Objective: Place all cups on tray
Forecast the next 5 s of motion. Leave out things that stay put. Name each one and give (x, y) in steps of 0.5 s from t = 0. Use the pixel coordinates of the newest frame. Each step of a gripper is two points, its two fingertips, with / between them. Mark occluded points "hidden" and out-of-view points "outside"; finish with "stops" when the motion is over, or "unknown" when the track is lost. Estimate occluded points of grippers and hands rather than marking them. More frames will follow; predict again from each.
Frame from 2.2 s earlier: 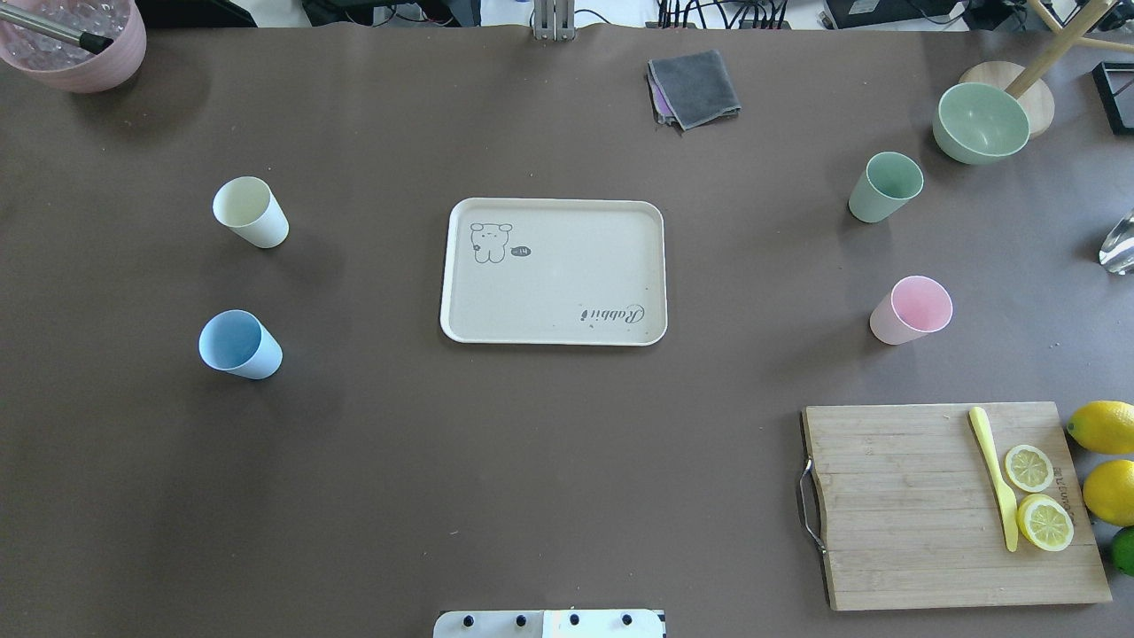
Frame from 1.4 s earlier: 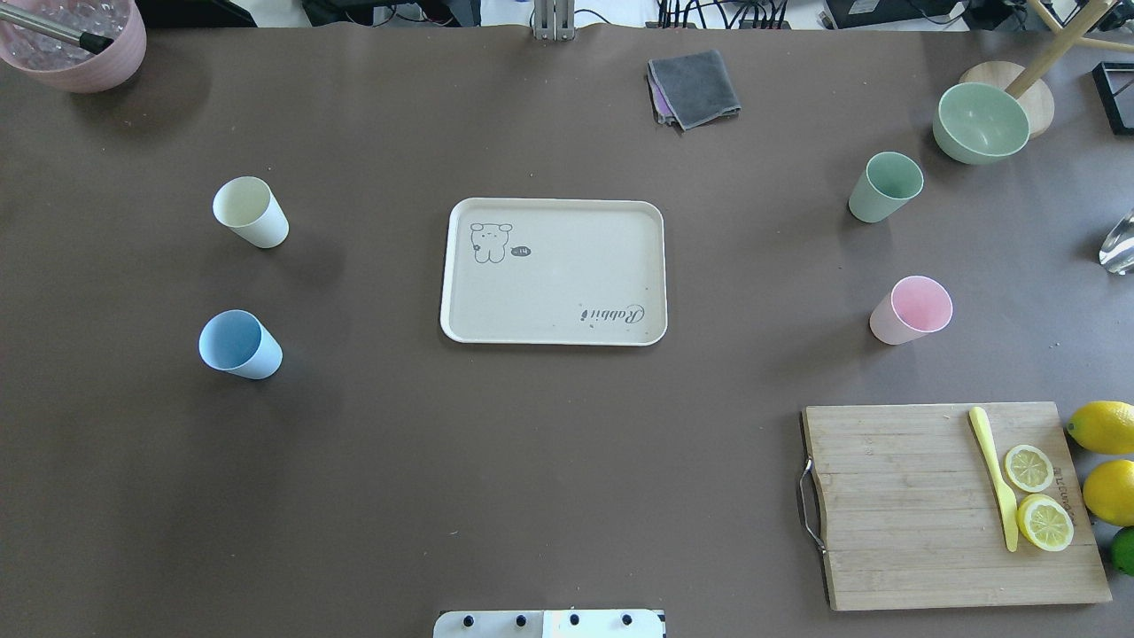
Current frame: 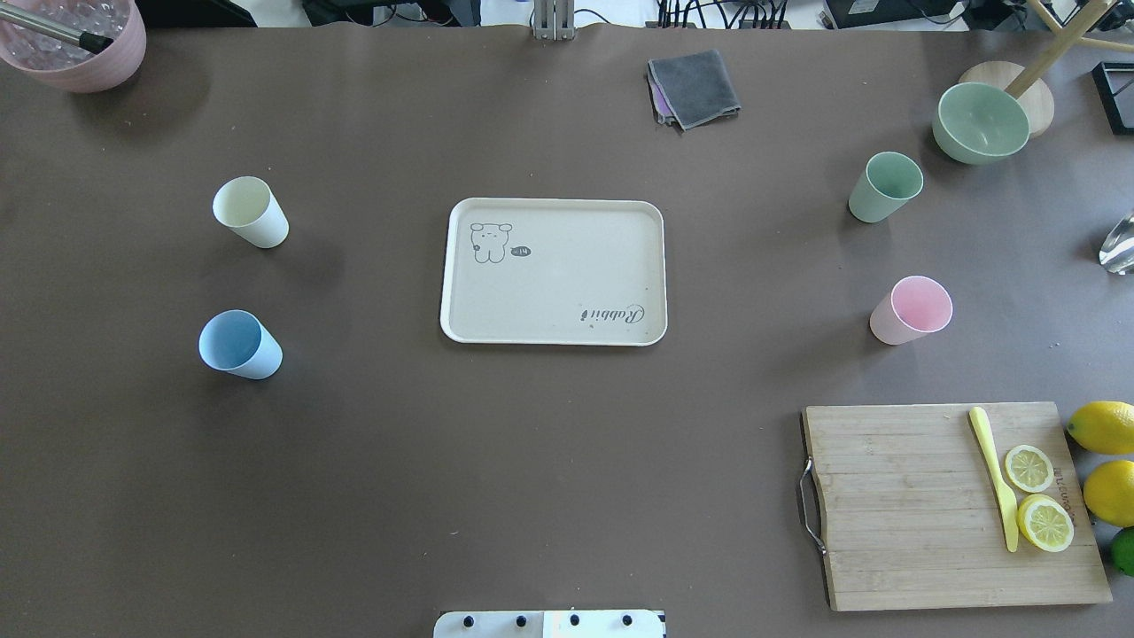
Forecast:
cream cup: (252, 211) (252, 211) (252, 211) (252, 211) (262, 206) (315, 186) (415, 200) (490, 212) stops
robot's left gripper: outside (87, 143)/(141, 154) (182, 180)/(233, 188) (207, 197)/(250, 206) (245, 213)/(253, 215) (300, 183)/(302, 184) (430, 204)/(433, 204) (466, 216)/(468, 216) (449, 213)/(491, 216) (386, 157)/(448, 161) (246, 97)/(305, 109)
robot's right gripper: outside (1121, 181)/outside (1109, 186)/outside (1108, 187)/outside (1108, 189)/outside (1109, 190)/outside (1111, 194)/outside (1111, 195)/outside (1101, 196)/outside (1043, 214)/(1121, 223) (971, 268)/(1047, 269)

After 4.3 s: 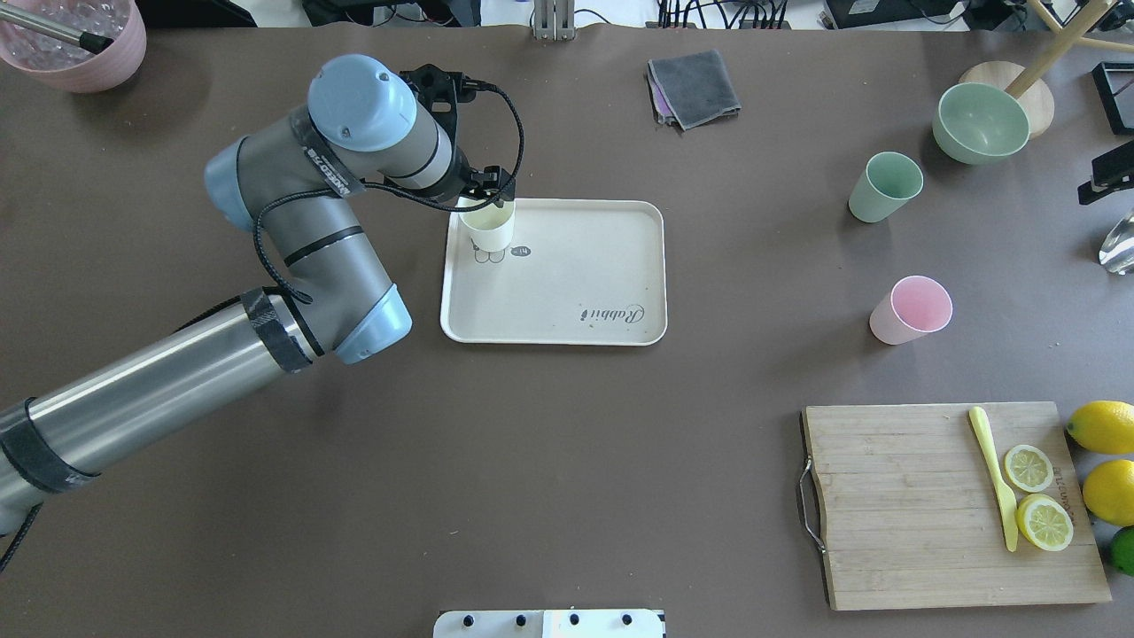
pink cup: (911, 310) (911, 310) (911, 310) (911, 310) (904, 308) (817, 285) (736, 267) (629, 277) stops
robot's left gripper: (419, 179)/(481, 182) (294, 114)/(353, 123) (193, 85)/(250, 100) (180, 90)/(237, 106) (180, 90)/(236, 107) (165, 82)/(222, 98) (120, 69)/(177, 90) (113, 72)/(170, 94) (113, 78)/(170, 99) (94, 164)/(153, 180) (147, 275)/(204, 285)
robot's right gripper: (1066, 203)/outside (993, 252)/(1071, 256) (933, 289)/(996, 285) (915, 301)/(970, 296) (918, 309)/(933, 308) (836, 287)/(839, 287) (718, 272)/(721, 272) (645, 273)/(652, 275) (636, 238)/(691, 255) (752, 176)/(821, 191) (889, 145)/(960, 150)

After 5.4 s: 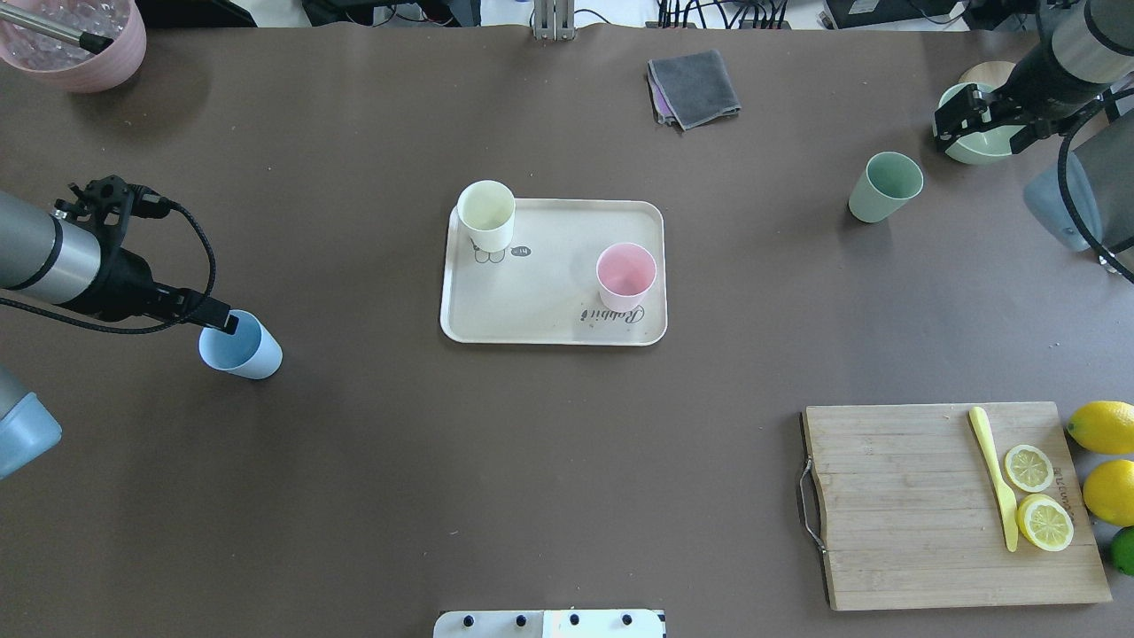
blue cup: (239, 344) (239, 344) (251, 342) (327, 308) (403, 297) (475, 296) (484, 299) stops
green cup: (886, 186) (886, 186) (886, 186) (886, 186) (886, 186) (886, 186) (886, 186) (886, 186) (886, 186) (882, 186) (814, 183)
robot's left gripper: (174, 312)/(231, 323) (192, 330)/(245, 343) (227, 336)/(245, 340) (300, 311)/(302, 312) (415, 288)/(417, 289) (462, 290)/(464, 290) (431, 259)/(472, 264) (292, 162)/(358, 168) (178, 128)/(242, 140) stops
robot's right gripper: (939, 147)/(1010, 147) (945, 148)/(1015, 148) (945, 148)/(1015, 148) (949, 153)/(1020, 153) (954, 159)/(1025, 160) (957, 162)/(1027, 163) (957, 165)/(1025, 165) (943, 174)/(1007, 172) (920, 176)/(975, 175) (896, 195)/(945, 193) (896, 199)/(901, 199)

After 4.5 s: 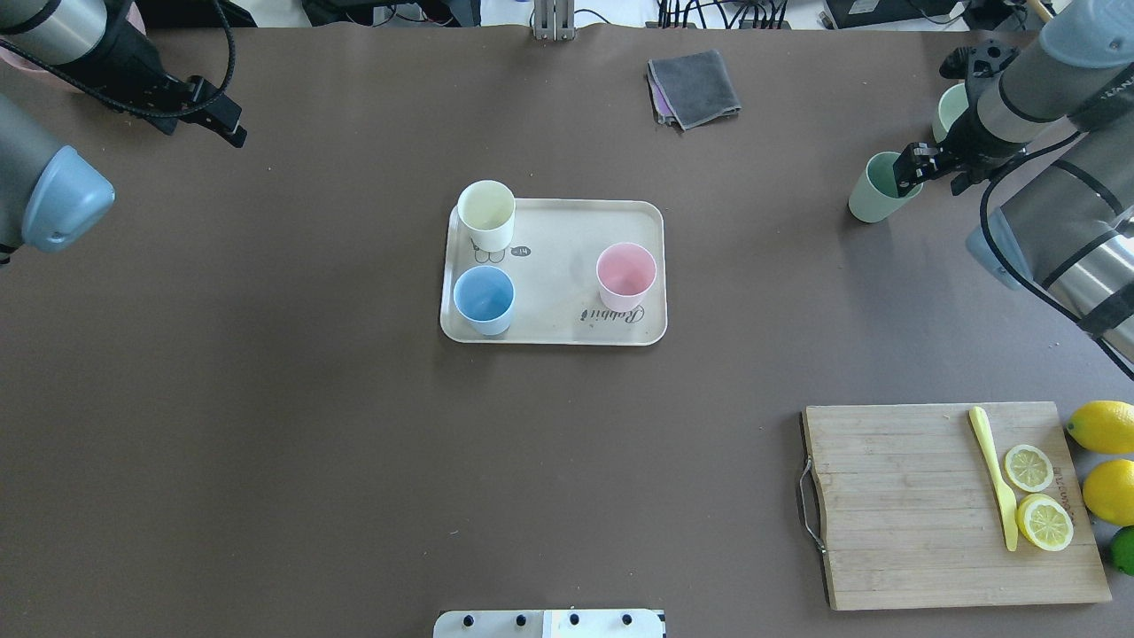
green cup: (886, 186) (818, 183) (750, 181) (688, 184) (643, 200) (627, 204) stops
robot's left gripper: (174, 126)/(238, 139) (175, 127)/(239, 140) (175, 130)/(239, 143) (175, 130)/(239, 143) (176, 130)/(240, 143) (177, 133)/(241, 146) (182, 141)/(243, 157) (154, 174)/(209, 195) (77, 184)/(132, 206) outside outside
robot's right gripper: (897, 194)/(947, 192) (898, 201)/(904, 201) (818, 173)/(821, 174) (688, 198)/(691, 198) (643, 210)/(651, 212) (654, 171)/(704, 186) (814, 162)/(878, 167) (1071, 215)/outside outside outside outside

